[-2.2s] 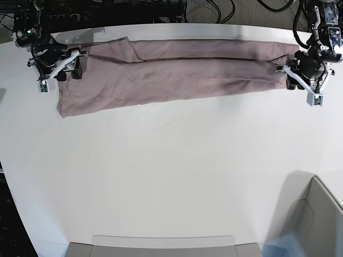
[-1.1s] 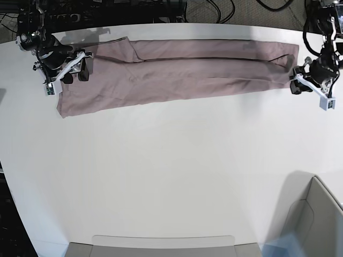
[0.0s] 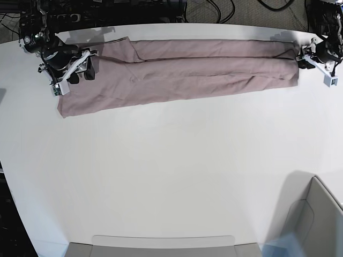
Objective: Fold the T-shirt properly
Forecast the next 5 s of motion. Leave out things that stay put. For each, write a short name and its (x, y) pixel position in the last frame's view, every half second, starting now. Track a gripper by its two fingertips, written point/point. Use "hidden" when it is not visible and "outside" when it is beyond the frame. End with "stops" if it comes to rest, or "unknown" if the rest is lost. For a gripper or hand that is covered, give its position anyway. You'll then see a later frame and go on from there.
pink T-shirt: (167, 73) (167, 73) (167, 73) (167, 73) (167, 73) (167, 73) (167, 73) (167, 73) (167, 73) (167, 73) (181, 76)
robot's left gripper: (305, 62)/(295, 62) (318, 66)/(310, 68) outside outside/(342, 143) (338, 122)/(336, 125) (326, 80)/(318, 82) (300, 65)/(292, 64) (303, 65)/(295, 64) (295, 66)/(287, 65) (283, 67)/(282, 67) (305, 81)/(304, 81)
robot's right gripper: (91, 79)/(78, 82) (89, 79)/(76, 82) (93, 78)/(80, 81) (93, 78)/(80, 82) (97, 77)/(84, 79) (102, 75)/(89, 78) (104, 75)/(91, 78) (100, 73)/(85, 78) (99, 77)/(84, 82) (98, 78)/(84, 83) (98, 80)/(84, 85)

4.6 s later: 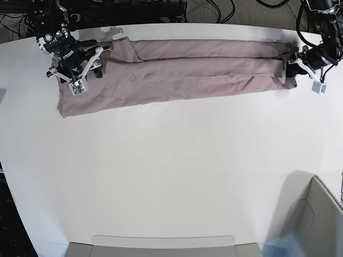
pink T-shirt: (167, 73) (186, 78) (175, 77) (165, 76) (160, 76) (159, 76) (158, 76) (156, 76) (155, 76) (154, 76) (150, 76)
robot's left gripper: (283, 68)/(282, 68) (306, 92)/(305, 92) (272, 87)/(271, 86) (240, 82)/(238, 81) (203, 78)/(201, 77) (196, 84)/(194, 84) (183, 84)/(181, 83) (175, 91)/(169, 89) (181, 96)/(175, 94) (191, 71)/(191, 71) (189, 83)/(189, 83)
robot's right gripper: (98, 78)/(84, 83) (98, 82)/(84, 87) (100, 83)/(86, 88) (105, 84)/(90, 88) (108, 84)/(94, 88) (109, 83)/(94, 87) (108, 83)/(94, 87) (108, 83)/(93, 87) (103, 81)/(89, 85) (104, 91)/(89, 94) (90, 119)/(78, 118)

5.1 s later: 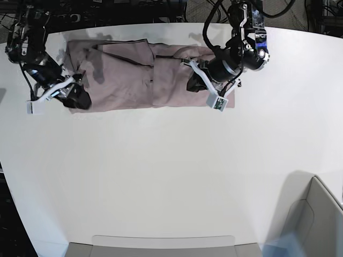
pink T-shirt: (148, 76) (148, 76) (148, 76) (138, 82) (127, 88) (121, 97) (123, 101) (128, 97) (138, 89) (140, 86) (142, 84)
robot's left gripper: (188, 84)/(188, 84) (189, 77)/(189, 77) (190, 77)/(190, 77) (190, 77)/(190, 77) (191, 79)/(191, 79) (223, 77)/(223, 77) (237, 71)/(237, 71) (236, 68)/(235, 68) (235, 74)/(235, 74) stops
robot's right gripper: (87, 107)/(76, 106) (62, 85)/(56, 81) (78, 82)/(71, 78) (105, 81)/(96, 78) (79, 95)/(77, 94) (82, 124)/(80, 125) (127, 110)/(125, 111) (133, 101)/(130, 103) (182, 81)/(168, 96) (171, 79)/(157, 94) (176, 101)/(158, 114)

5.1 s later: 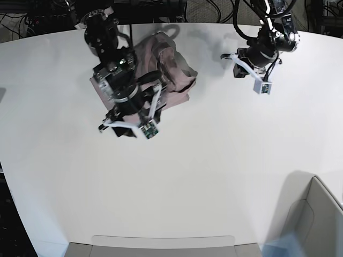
pink T-shirt: (143, 83) (141, 83) (156, 91) (183, 107) (183, 109) (215, 142) (221, 142) (226, 142) (251, 139) stops
robot's left gripper: (231, 74)/(230, 74) (158, 70)/(158, 69) (163, 77)/(162, 77) (191, 121)/(191, 121) (164, 75)/(164, 75) (218, 105)/(218, 105) (203, 152)/(203, 152) (212, 138)/(211, 138) (240, 138)/(240, 138) (265, 131)/(265, 131) (286, 65)/(286, 65)
robot's right gripper: (156, 121)/(137, 132) (89, 132)/(87, 133) (110, 95)/(108, 96) (117, 89)/(116, 90) (80, 120)/(78, 120) (80, 107)/(78, 108) (82, 102)/(81, 103) (82, 99)/(81, 99) (87, 103)/(85, 103) (94, 108)/(93, 109) (97, 48)/(96, 49)

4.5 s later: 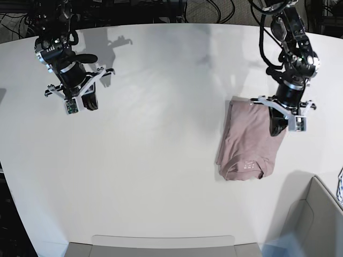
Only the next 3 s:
robot's left gripper: (265, 131)/(265, 131) (286, 65)/(286, 65) (285, 6)/(285, 6) outside outside (226, 2)/(226, 2) (224, 5)/(224, 5)
robot's right gripper: (94, 108)/(93, 109) (97, 48)/(96, 49) outside outside outside outside/(86, 0) outside

